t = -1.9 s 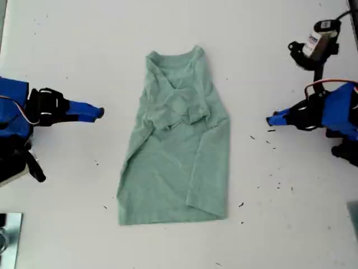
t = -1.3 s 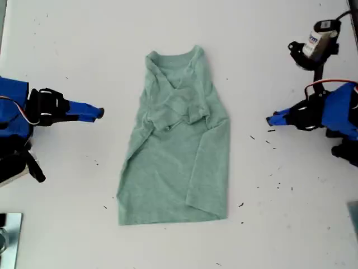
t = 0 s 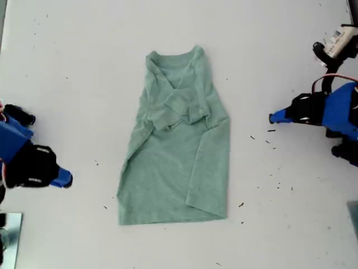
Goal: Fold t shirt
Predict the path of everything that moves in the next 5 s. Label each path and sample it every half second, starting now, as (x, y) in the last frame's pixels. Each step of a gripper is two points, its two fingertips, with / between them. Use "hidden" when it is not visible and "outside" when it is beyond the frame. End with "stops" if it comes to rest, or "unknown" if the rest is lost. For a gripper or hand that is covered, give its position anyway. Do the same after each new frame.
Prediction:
green t-shirt: (175, 146) (175, 146) (175, 146) (175, 146) (173, 147) (160, 145) (166, 144) (170, 143) stops
robot's left gripper: (64, 186)/(64, 186) (65, 199)/(87, 201) (80, 201)/(103, 205) (108, 193)/(129, 196) (113, 196)/(119, 197) (106, 188)/(106, 188) (132, 189)/(132, 189) (160, 190)/(161, 190) (155, 187)/(169, 194) (90, 154)/(95, 154) (80, 162)/(82, 162)
robot's right gripper: (276, 119)/(273, 119) (276, 121)/(274, 120) (276, 122)/(274, 122) (276, 128)/(274, 128) (276, 130)/(274, 129) stops

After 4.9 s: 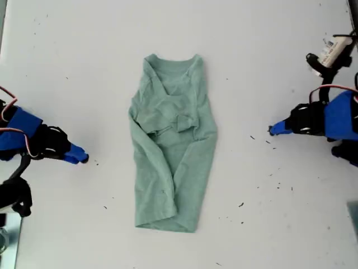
green t-shirt: (172, 143) (172, 143) (172, 143) (172, 143) (172, 143) (172, 143) (171, 147) (167, 162) (169, 127) (172, 111) (174, 101)
robot's left gripper: (80, 162)/(83, 162) (88, 172)/(88, 172) (103, 217)/(103, 217) (115, 214)/(136, 223) (136, 203)/(156, 213) (136, 201)/(144, 206) (140, 211)/(141, 211) (136, 236)/(137, 236) (164, 145)/(164, 145) (147, 85)/(165, 83) (102, 76)/(109, 70)
robot's right gripper: (276, 131)/(273, 130) (267, 148)/(265, 148) (212, 193)/(209, 194) (202, 200)/(179, 211) (207, 202)/(186, 211) (200, 207)/(192, 211) (204, 213)/(203, 214) (208, 224)/(207, 225) (192, 117)/(190, 117) (188, 66)/(170, 69) (255, 54)/(246, 51)

